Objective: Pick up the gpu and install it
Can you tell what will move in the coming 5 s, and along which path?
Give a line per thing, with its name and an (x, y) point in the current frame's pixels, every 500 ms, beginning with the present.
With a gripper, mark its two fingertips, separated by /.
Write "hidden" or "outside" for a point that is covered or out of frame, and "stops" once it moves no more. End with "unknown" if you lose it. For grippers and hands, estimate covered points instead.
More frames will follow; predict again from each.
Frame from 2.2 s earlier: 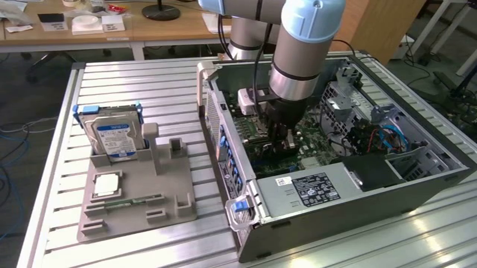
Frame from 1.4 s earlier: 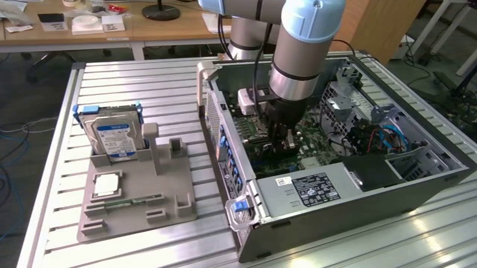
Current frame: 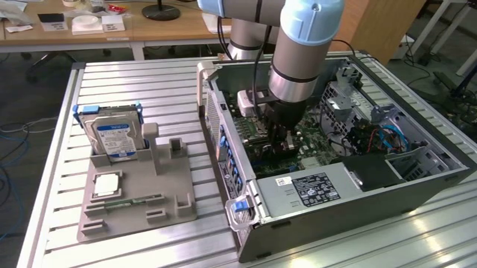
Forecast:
gripper: (270, 149)/(273, 155) (270, 149)/(273, 155) (270, 149)/(273, 155) (270, 149)/(273, 155) (269, 146)/(274, 158) (268, 143)/(275, 160) (269, 140)/(276, 157) (270, 137)/(277, 154) (271, 133)/(279, 151) (272, 131)/(279, 148) (272, 129)/(280, 147)

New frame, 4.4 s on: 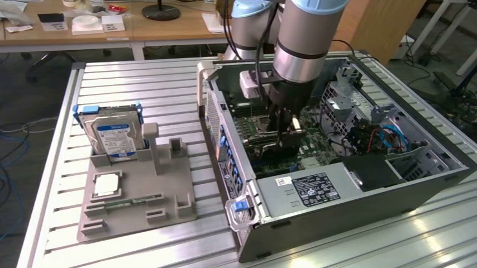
gripper: (272, 132)/(279, 149) (272, 130)/(280, 147) (273, 128)/(280, 145) (274, 124)/(282, 142) (274, 123)/(282, 141) (274, 123)/(282, 141) (274, 124)/(282, 141) (276, 128)/(280, 137) (277, 132)/(278, 134) stops

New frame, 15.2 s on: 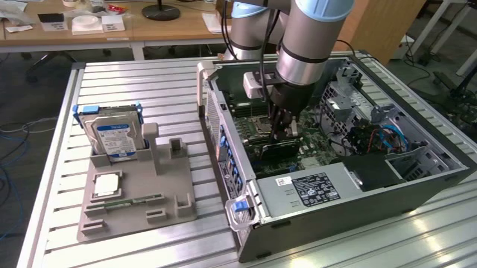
gripper: (273, 141)/(273, 141) (273, 141)/(273, 142) (273, 142)/(273, 142) (273, 142)/(273, 142) (272, 142)/(273, 142) (273, 142)/(273, 142) (273, 139)/(274, 139) (275, 134)/(275, 135) (277, 128)/(277, 128) (279, 122)/(279, 122) (280, 118)/(280, 118)

